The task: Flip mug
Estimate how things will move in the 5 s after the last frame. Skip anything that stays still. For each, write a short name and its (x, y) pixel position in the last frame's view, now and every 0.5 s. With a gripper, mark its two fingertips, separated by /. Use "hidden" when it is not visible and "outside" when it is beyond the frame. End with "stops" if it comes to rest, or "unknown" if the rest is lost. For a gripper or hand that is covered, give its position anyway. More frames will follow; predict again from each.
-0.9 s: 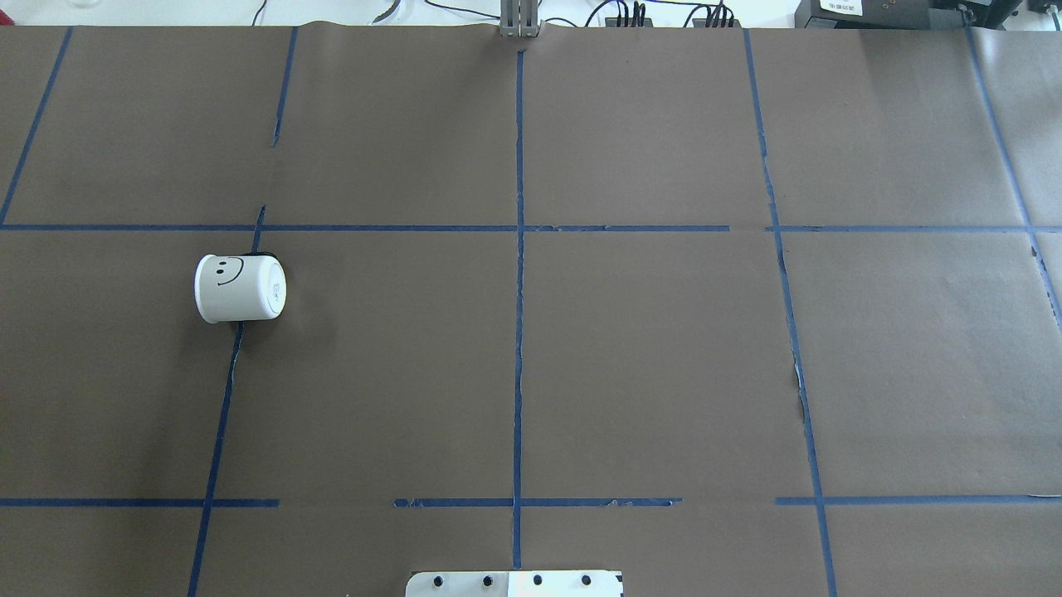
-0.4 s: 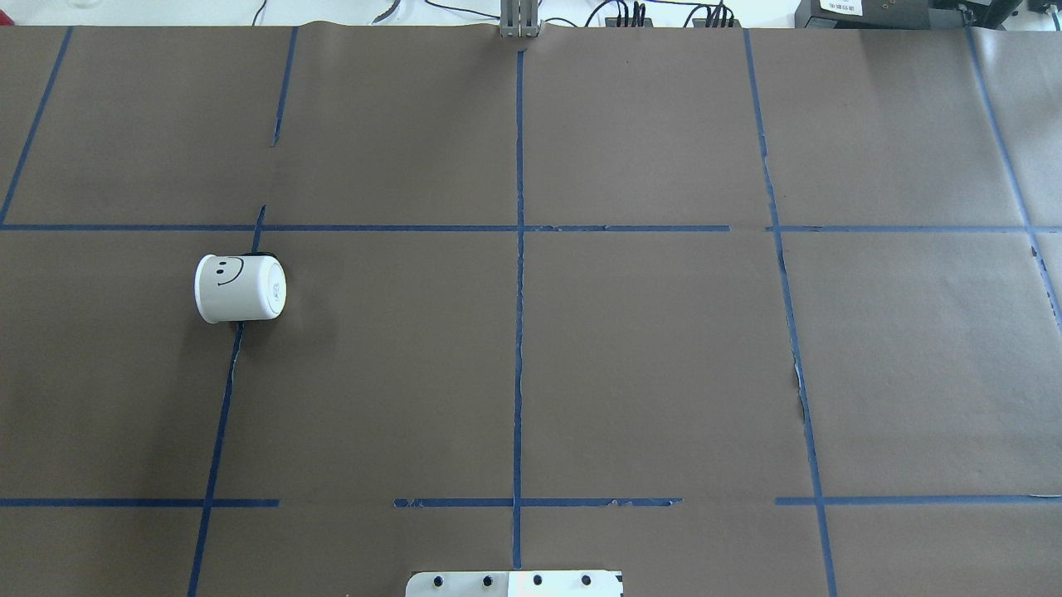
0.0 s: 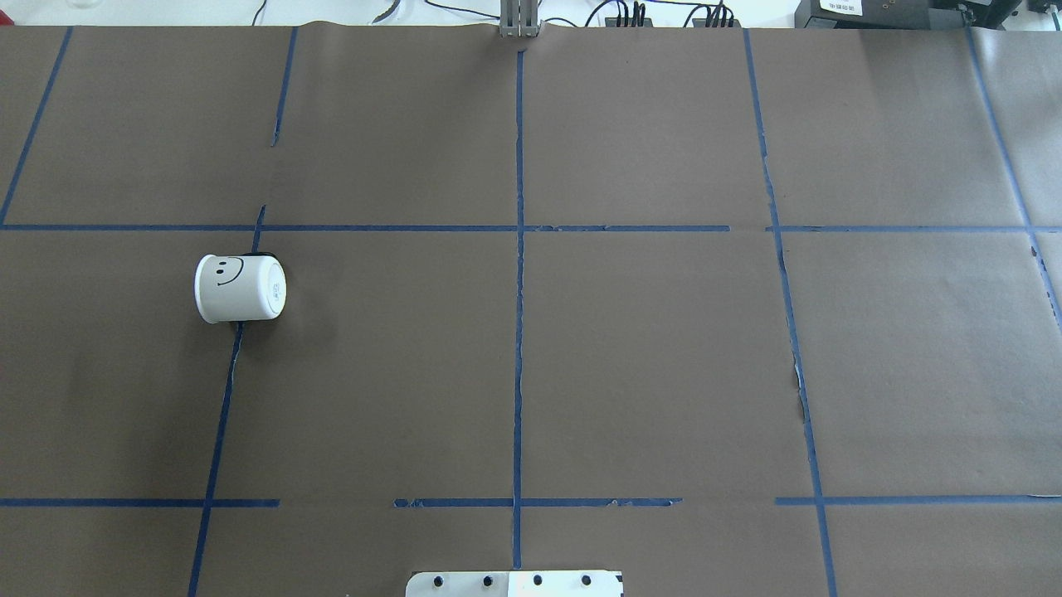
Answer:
white smiley mug: (241, 287) (241, 287) (241, 287) (241, 287) (241, 287) (241, 287) (247, 289) (280, 270) (316, 248) (364, 235) (409, 232)
black robot gripper: outside (8, 235)/(0, 245) (59, 232)/(35, 245) (116, 227)/(86, 247) (166, 222)/(149, 251) (216, 239)/(203, 270) (248, 261)/(241, 279) (278, 251)/(275, 260) (318, 226)/(313, 234) (384, 211)/(376, 219) (437, 206)/(429, 216)

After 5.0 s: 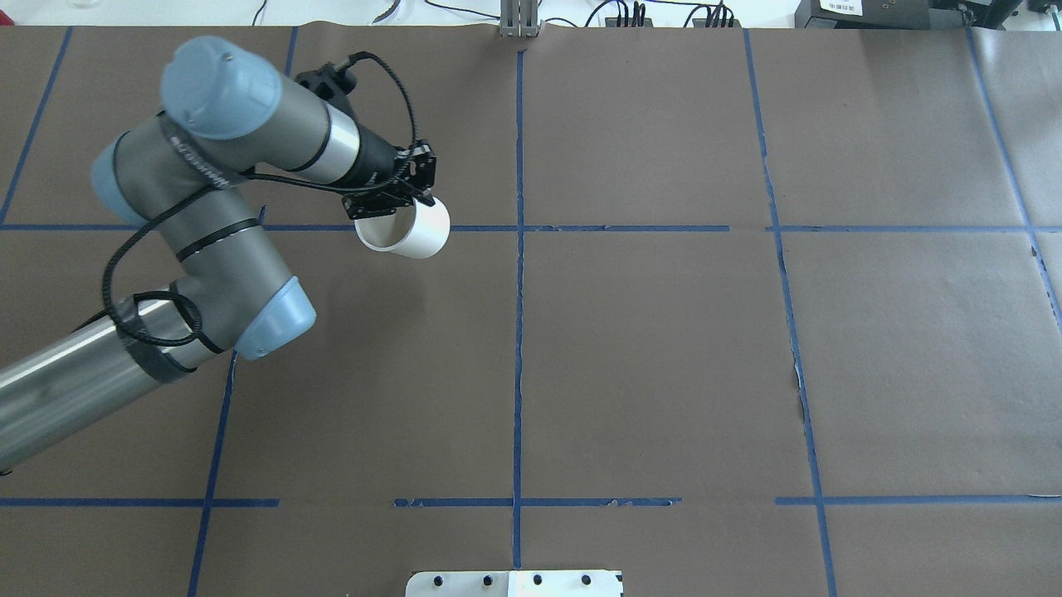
white smiley mug: (403, 227) (480, 294) (498, 308) (511, 317) stops
black robot gripper: (431, 201)/(423, 211) (506, 276)/(497, 283) (528, 285)/(497, 300) (546, 289)/(491, 312) outside outside outside outside outside outside outside

